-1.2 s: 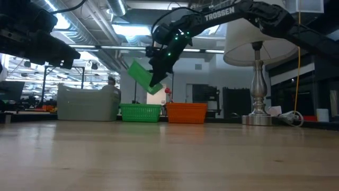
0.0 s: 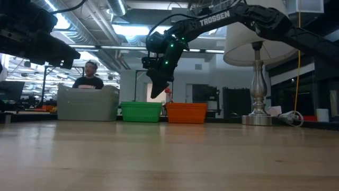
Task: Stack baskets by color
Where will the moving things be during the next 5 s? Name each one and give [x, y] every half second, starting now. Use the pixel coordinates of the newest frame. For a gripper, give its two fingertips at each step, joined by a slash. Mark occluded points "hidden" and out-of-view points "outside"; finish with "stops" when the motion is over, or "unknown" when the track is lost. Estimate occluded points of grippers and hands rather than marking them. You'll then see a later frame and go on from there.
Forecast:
robot's right gripper: [152, 98]/[154, 97] [156, 82]/[158, 82] [158, 106]/[159, 106] [202, 102]/[201, 103] [261, 77]/[256, 80] [284, 49]/[276, 53] [278, 42]/[272, 46] [270, 52]/[266, 55] stops

